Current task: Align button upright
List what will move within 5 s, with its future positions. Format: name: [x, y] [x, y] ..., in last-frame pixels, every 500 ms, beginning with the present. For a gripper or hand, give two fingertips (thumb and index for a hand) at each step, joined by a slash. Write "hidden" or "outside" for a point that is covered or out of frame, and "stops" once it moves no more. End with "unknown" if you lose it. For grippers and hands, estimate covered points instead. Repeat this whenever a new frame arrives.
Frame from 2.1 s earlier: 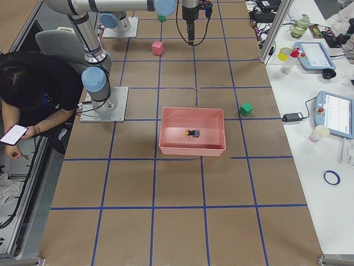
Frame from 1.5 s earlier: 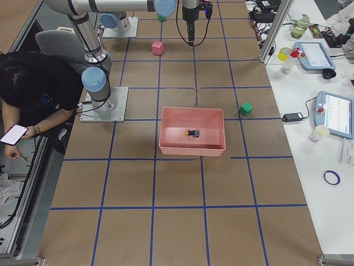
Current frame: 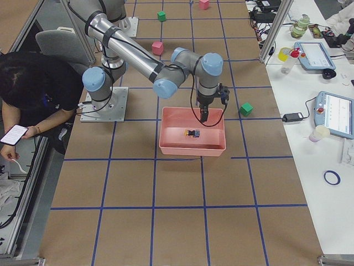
yellow-capped black push button: [192, 134] [192, 134] [192, 134] [192, 134] [192, 134] [192, 134] [192, 134] [192, 133] [191, 131] [192, 131] [193, 125]
hand on the left: [15, 158]/[11, 161] [15, 158]/[11, 161] [16, 158]/[12, 160] [18, 157]/[14, 160] [18, 157]/[14, 159] [16, 156]/[12, 159] [13, 156]/[9, 158] [15, 159]/[12, 161] [25, 171]/[22, 174] [30, 196]/[29, 202] [34, 215]/[34, 223]
hand on the right: [25, 128]/[19, 137] [25, 128]/[19, 137] [25, 128]/[19, 138] [25, 129]/[19, 138] [25, 129]/[19, 138] [25, 130]/[19, 139] [26, 131]/[19, 140] [27, 140]/[24, 148] [30, 160]/[34, 165] outside outside
robot's right gripper: [201, 108]/[202, 122] [197, 117]/[198, 130] [195, 119]/[195, 132] [195, 122]/[195, 135] [196, 124]/[196, 137] [195, 124]/[195, 137] [194, 124]/[194, 137] [194, 124]/[194, 137] [193, 128]/[193, 135] [193, 128]/[193, 135] [196, 126]/[196, 133]

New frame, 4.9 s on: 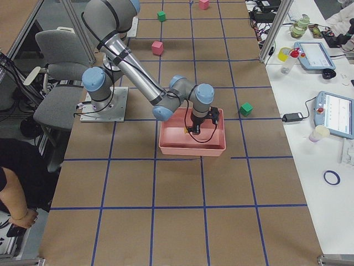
yellow-capped black push button: [192, 130] [197, 112] [201, 94] [204, 77] [199, 67] [194, 58] [192, 56] stops
robot's right gripper: [194, 127]/[194, 134] [202, 118]/[202, 125] [207, 96]/[208, 103] [207, 70]/[207, 76] [203, 55]/[203, 60] [196, 53]/[196, 57] [194, 54]/[194, 59] [193, 55]/[193, 59] [192, 56]/[192, 60] [192, 55]/[192, 61] [195, 50]/[195, 58]

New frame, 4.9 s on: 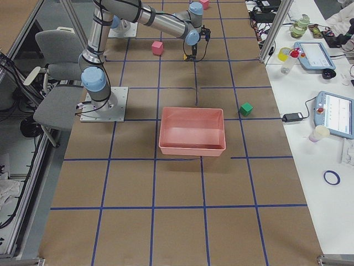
robot's left gripper: outside outside/[183, 1] outside/[182, 3] outside/[181, 4] outside/[180, 5] outside/[179, 6] [176, 5]/[176, 12] [175, 18]/[176, 26] [176, 30]/[178, 37] [180, 38]/[182, 44] [182, 45]/[184, 52]
robot's right gripper: [194, 52]/[194, 58] [198, 51]/[199, 60] [197, 39]/[197, 49] [195, 24]/[196, 35] stops

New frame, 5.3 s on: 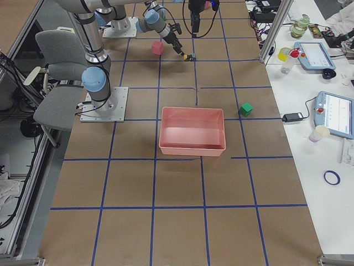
yellow-capped black push button: [190, 57] [190, 57] [190, 57] [190, 57] [192, 55] [196, 53] [201, 52] [197, 50] [193, 48] [192, 51] [192, 53]
robot's left gripper: [182, 48]/[184, 55] [183, 51]/[185, 58] [185, 53]/[186, 61] [186, 55]/[187, 61] [188, 55]/[188, 59] [195, 52]/[196, 56] [197, 51]/[199, 54] [194, 46]/[198, 47] [190, 45]/[195, 46] [189, 52]/[195, 53] [189, 52]/[195, 53]

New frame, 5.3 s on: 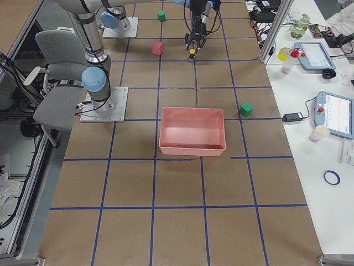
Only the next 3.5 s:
robot's left gripper: [189, 51]/[195, 53] [188, 44]/[200, 46] [184, 25]/[194, 28] [180, 5]/[182, 11] outside outside outside outside

